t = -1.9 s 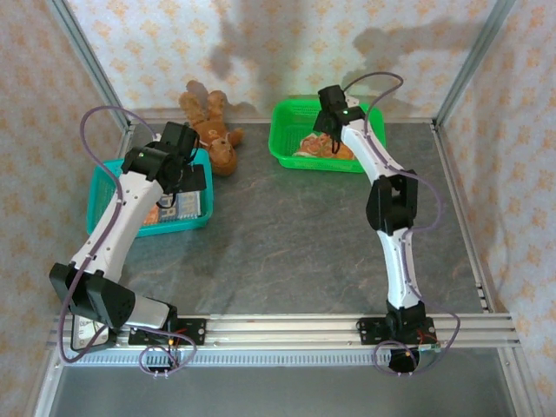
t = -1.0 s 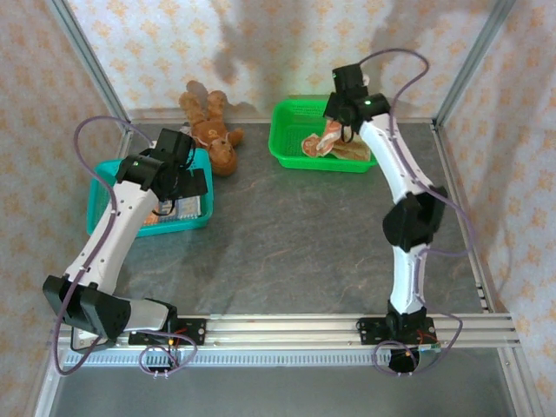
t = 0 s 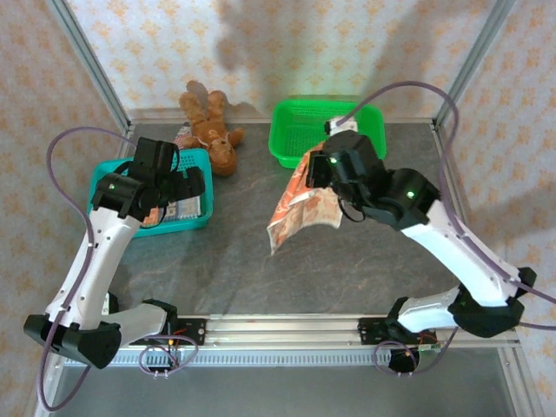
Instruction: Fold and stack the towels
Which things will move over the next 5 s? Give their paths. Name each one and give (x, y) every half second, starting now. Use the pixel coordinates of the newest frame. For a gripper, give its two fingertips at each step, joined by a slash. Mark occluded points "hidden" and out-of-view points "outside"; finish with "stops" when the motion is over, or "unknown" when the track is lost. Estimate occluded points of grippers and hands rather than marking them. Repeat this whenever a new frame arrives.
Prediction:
orange rabbit-print towel: (306, 198) (288, 224) (271, 192) (286, 187) (292, 188) (286, 199) (279, 210) (275, 216) stops
robot's left gripper: (157, 190)/(194, 181) (157, 196)/(193, 187) (156, 202)/(192, 192) (152, 200)/(188, 189) (150, 195)/(187, 184) (159, 216)/(195, 206) (207, 246)/(229, 240) (254, 262)/(268, 260) (250, 266)/(261, 264) (233, 268)/(248, 266) (247, 268)/(253, 267)
robot's right gripper: (316, 155)/(316, 155) (284, 167)/(284, 167) (267, 142)/(267, 142) (293, 128)/(294, 128) (296, 152)/(297, 152) (259, 147)/(276, 147) (292, 183)/(308, 182) (324, 215)/(340, 215) (323, 214)/(339, 214) (319, 237)/(333, 236) (317, 238)/(330, 237)

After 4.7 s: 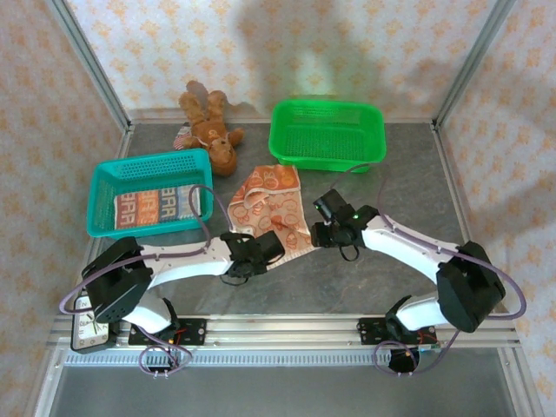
orange rabbit-print towel: (272, 217) (271, 217) (270, 217) (271, 215) (276, 204) (281, 182) (283, 167) (284, 178) (284, 189) (285, 196) (284, 189)
robot's left gripper: (241, 265)/(256, 263) (246, 268)/(247, 268) (244, 269)/(245, 269) (244, 269)/(244, 269) (241, 216)/(241, 216) (227, 129)/(227, 129) (235, 114)/(235, 114) (230, 125)/(230, 125) (228, 142)/(228, 142) (239, 135)/(239, 135) (232, 132)/(232, 132)
robot's right gripper: (317, 238)/(331, 237) (313, 243)/(326, 241) (311, 255)/(323, 254) (315, 252)/(315, 252) (312, 206)/(312, 206) (325, 127)/(325, 127) (332, 101)/(332, 102) (341, 105)/(341, 105) (355, 139)/(355, 139) (338, 129)/(338, 129) (334, 122)/(334, 122)

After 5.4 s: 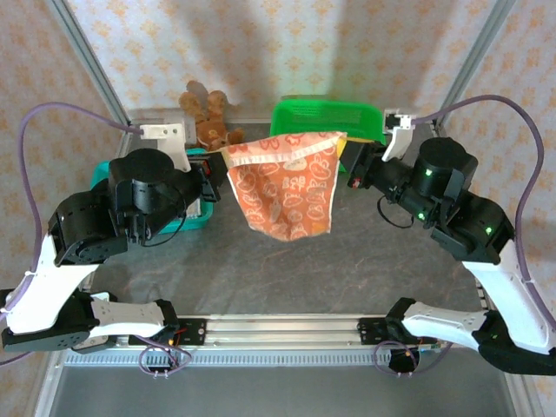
orange rabbit-print towel: (284, 182) (281, 197) (280, 205) (281, 209) (281, 216) (281, 218) (280, 220) (280, 221) (280, 221) (281, 226) (286, 237)
robot's left gripper: (223, 153)/(223, 153) (223, 144)/(223, 144) (238, 145)/(238, 145) (238, 181)/(238, 181) (240, 209)/(240, 209) (244, 213)/(244, 213) (243, 244)/(243, 244) (242, 250)/(243, 249) (234, 242)/(249, 239) (249, 240)/(254, 239) (253, 252)/(257, 251)
robot's right gripper: (341, 141)/(341, 141) (331, 136)/(331, 136) (318, 136)/(318, 136) (317, 175)/(317, 176) (318, 203)/(318, 203) (321, 202)/(321, 202) (321, 236)/(322, 236) (319, 245)/(321, 245) (319, 237)/(327, 238) (314, 237)/(315, 237) (323, 258)/(323, 258)

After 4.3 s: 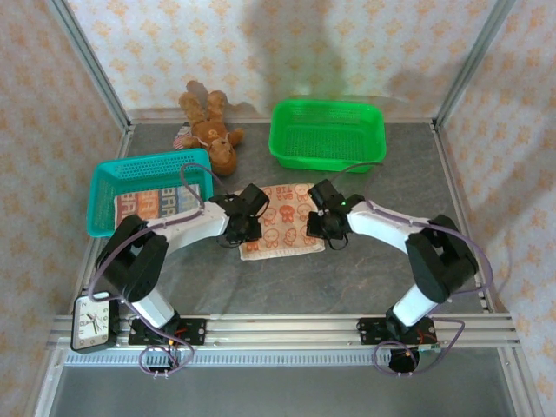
orange rabbit-print towel: (280, 222) (284, 232) (287, 240) (287, 241) (287, 240) (288, 240) (288, 240) (287, 240) (287, 240) (287, 239) (288, 234)
robot's left gripper: (246, 236)/(251, 235) (251, 244)/(255, 244) (251, 256)/(256, 256) (248, 212)/(248, 212) (247, 211)/(248, 211) (240, 202)/(247, 201) (243, 207)/(251, 206) (243, 206)/(250, 205) (243, 206)/(250, 205) (245, 206)/(248, 206) (249, 201)/(249, 201)
robot's right gripper: (315, 232)/(316, 232) (320, 247)/(320, 247) (327, 257)/(328, 257) (325, 211)/(326, 211) (326, 206)/(326, 206) (325, 198)/(331, 199) (322, 202)/(329, 204) (321, 201)/(329, 203) (318, 199)/(325, 201) (322, 204)/(322, 204) (323, 194)/(323, 194)

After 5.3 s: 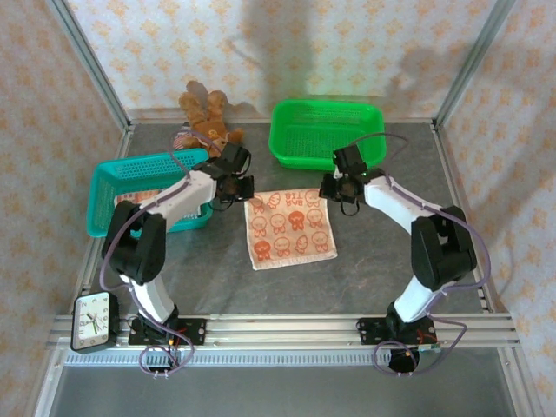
orange rabbit-print towel: (289, 228) (292, 242) (293, 244) (293, 244) (292, 244) (292, 245) (293, 248) (293, 249) (293, 249) (289, 249) (281, 237)
robot's left gripper: (246, 194)/(246, 194) (251, 225)/(251, 225) (245, 240)/(263, 239) (247, 247)/(258, 245) (252, 247)/(252, 247) (252, 246)/(252, 246) (255, 262)/(255, 262) (244, 267)/(258, 264) (247, 257)/(264, 254) (248, 259)/(258, 258) (252, 238)/(252, 238)
robot's right gripper: (325, 191)/(325, 191) (331, 222)/(331, 222) (331, 228)/(342, 230) (330, 237)/(338, 239) (332, 243)/(332, 243) (335, 235)/(335, 235) (338, 244)/(338, 244) (334, 255)/(340, 257) (329, 241)/(345, 245) (328, 240)/(346, 245) (321, 222)/(350, 231)

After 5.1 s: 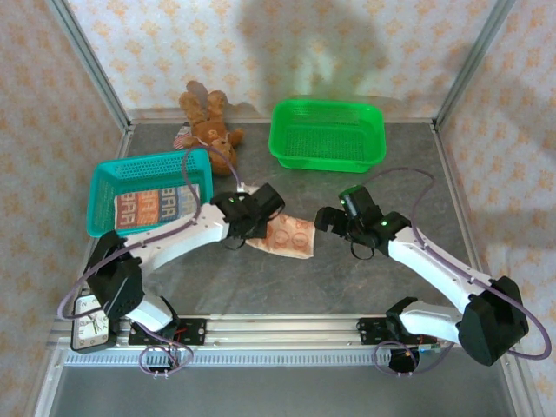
orange rabbit-print towel: (279, 234) (219, 198) (201, 193) (192, 193) (186, 194) (195, 185) (199, 176) (195, 177) (180, 195) stops
robot's left gripper: (249, 226)/(249, 226) (205, 187)/(205, 187) (169, 173)/(169, 173) (151, 175)/(151, 175) (143, 182)/(143, 182) (159, 164)/(159, 164) (174, 153)/(174, 153) (165, 158)/(165, 158) (147, 190)/(147, 190) (145, 186)/(145, 186) (146, 176)/(146, 176)
robot's right gripper: (322, 220)/(350, 229) (316, 214)/(345, 222) (309, 213)/(338, 220) (305, 212)/(334, 217) stops

